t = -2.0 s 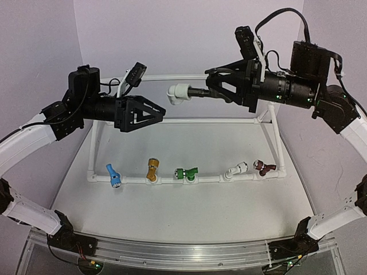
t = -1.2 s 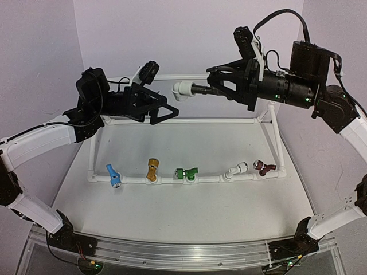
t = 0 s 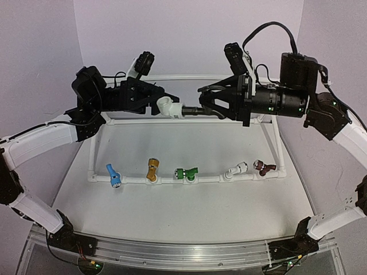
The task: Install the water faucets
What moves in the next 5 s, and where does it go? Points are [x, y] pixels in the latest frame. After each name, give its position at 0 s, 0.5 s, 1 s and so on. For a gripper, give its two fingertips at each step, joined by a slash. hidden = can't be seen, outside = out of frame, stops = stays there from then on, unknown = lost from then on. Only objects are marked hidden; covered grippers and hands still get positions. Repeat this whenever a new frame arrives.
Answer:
metal faucet with lever handle: [208, 105] [208, 105] [208, 106] [207, 106] [208, 103] [212, 92] [211, 96] [210, 99] [208, 100] [202, 106] [202, 106]
white plastic elbow fitting: [170, 108] [169, 114] [170, 116] [172, 119] [176, 117] [180, 102] [175, 108] [171, 114] [168, 115] [163, 118] [162, 119]
left gripper: [165, 91]/[179, 100] [155, 96]/[172, 100] [154, 102]/[170, 104] [153, 109]/[170, 109] [154, 123]/[170, 119] [154, 134]/[168, 128] [162, 131]/[168, 118] [169, 127]/[167, 108] [172, 131]/[163, 110] [168, 134]/[160, 114] [168, 134]/[161, 113]
right gripper: [199, 100]/[198, 90] [199, 100]/[198, 90] [199, 101]/[197, 90] [198, 101]/[196, 91] [200, 98]/[198, 89] [204, 85]/[203, 77] [203, 88]/[201, 80] [202, 91]/[199, 82] [201, 90]/[199, 82] [197, 94]/[198, 86] [196, 94]/[198, 87]

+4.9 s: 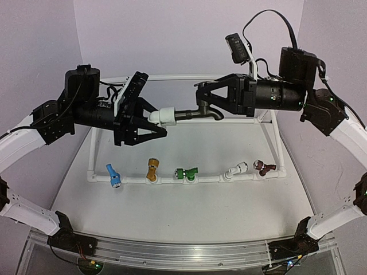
metal faucet with lever handle: [202, 106] [201, 108] [201, 111] [201, 116] [202, 123] [203, 127] [203, 127] [202, 120] [201, 113] [200, 105] [200, 96]
white plastic elbow fitting: [162, 118] [163, 122] [163, 125] [162, 127] [162, 131] [163, 130] [162, 122] [161, 113] [160, 103] [161, 97] [161, 91]
left gripper: [167, 133]/[159, 112] [172, 135]/[168, 113] [174, 137]/[170, 115] [173, 139]/[166, 119] [173, 142]/[163, 122] [173, 141]/[164, 121] [173, 133]/[166, 116] [173, 122]/[171, 112] [173, 111]/[175, 108] [174, 102]/[176, 103] [175, 93]/[176, 99]
right gripper: [197, 94]/[198, 87] [195, 96]/[196, 88] [200, 95]/[203, 85] [213, 91]/[221, 73] [217, 93]/[224, 71] [202, 109]/[204, 98] [203, 126]/[206, 109] [208, 129]/[215, 101] [213, 133]/[224, 93] [209, 126]/[222, 85] [203, 119]/[218, 77]

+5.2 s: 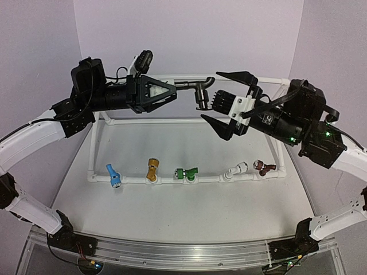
metal faucet with lever handle: [200, 92] [201, 104] [202, 116] [201, 109] [204, 114] [204, 112] [204, 124] [201, 128] [200, 131] [203, 121] [205, 111]
white plastic elbow fitting: [162, 88] [163, 98] [165, 109] [164, 104] [168, 110] [166, 114] [167, 125] [163, 128] [161, 131] [163, 122] [165, 113]
left gripper: [175, 89]/[177, 96] [176, 102]/[177, 107] [177, 115]/[178, 117] [176, 106]/[177, 113] [179, 112]/[182, 119] [177, 119]/[180, 123] [177, 133]/[180, 132] [173, 137]/[175, 133] [171, 141]/[172, 134] [173, 130]/[175, 128] [174, 119]/[179, 122]
right gripper: [201, 115]/[216, 73] [200, 103]/[218, 61] [201, 98]/[220, 54] [208, 139]/[213, 91] [200, 124]/[210, 83] [199, 105]/[211, 69] [197, 106]/[209, 72] [196, 110]/[207, 77] [199, 108]/[208, 77] [209, 112]/[218, 76] [219, 115]/[228, 76]

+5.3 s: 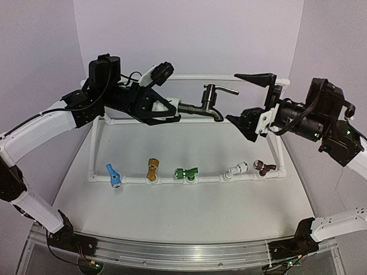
metal faucet with lever handle: [206, 104] [207, 107] [207, 110] [201, 111] [192, 112] [185, 115] [186, 134] [190, 143] [192, 149] [193, 149] [203, 134]
white plastic elbow fitting: [166, 108] [167, 110] [167, 112] [161, 115] [153, 120] [146, 124] [147, 137] [153, 144] [156, 148] [157, 148] [175, 135]
left gripper: [175, 112]/[181, 118] [176, 113]/[181, 120] [176, 115]/[181, 123] [172, 121]/[172, 121] [165, 129]/[161, 118] [159, 136]/[151, 116] [158, 151]/[155, 130] [163, 157]/[161, 137] [165, 161]/[164, 143] [166, 161]/[165, 143] [167, 150]/[162, 123]
right gripper: [226, 117]/[235, 75] [216, 119]/[221, 89] [206, 120]/[208, 103] [208, 122]/[211, 103] [214, 123]/[219, 98] [218, 125]/[225, 94] [202, 130]/[201, 107] [196, 136]/[194, 120] [188, 150]/[186, 135] [188, 151]/[188, 139] [199, 135]/[199, 125]

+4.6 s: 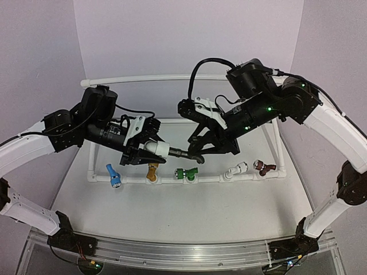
metal faucet with lever handle: [193, 149] [206, 128] [226, 123] [220, 141] [212, 148] stops
white plastic elbow fitting: [157, 148] [182, 131] [210, 123] [205, 141] [198, 145] [199, 143] stops
left gripper: [166, 161]/[166, 143] [167, 146]/[160, 115] [163, 116]/[162, 114] [166, 117]/[166, 115] [166, 118]/[166, 115] [165, 119]/[165, 117] [165, 120]/[165, 118] [164, 120]/[164, 118] [145, 115]/[144, 113] [130, 125]/[130, 123] [123, 140]/[123, 139]
right gripper: [189, 151]/[189, 140] [202, 129]/[203, 119] [223, 123]/[224, 116] [216, 141]/[218, 135] [208, 147]/[210, 141] [210, 149]/[211, 143] [216, 153]/[210, 145] [220, 150]/[209, 140] [238, 126]/[222, 113] [252, 130]/[236, 116] [260, 148]/[245, 135]

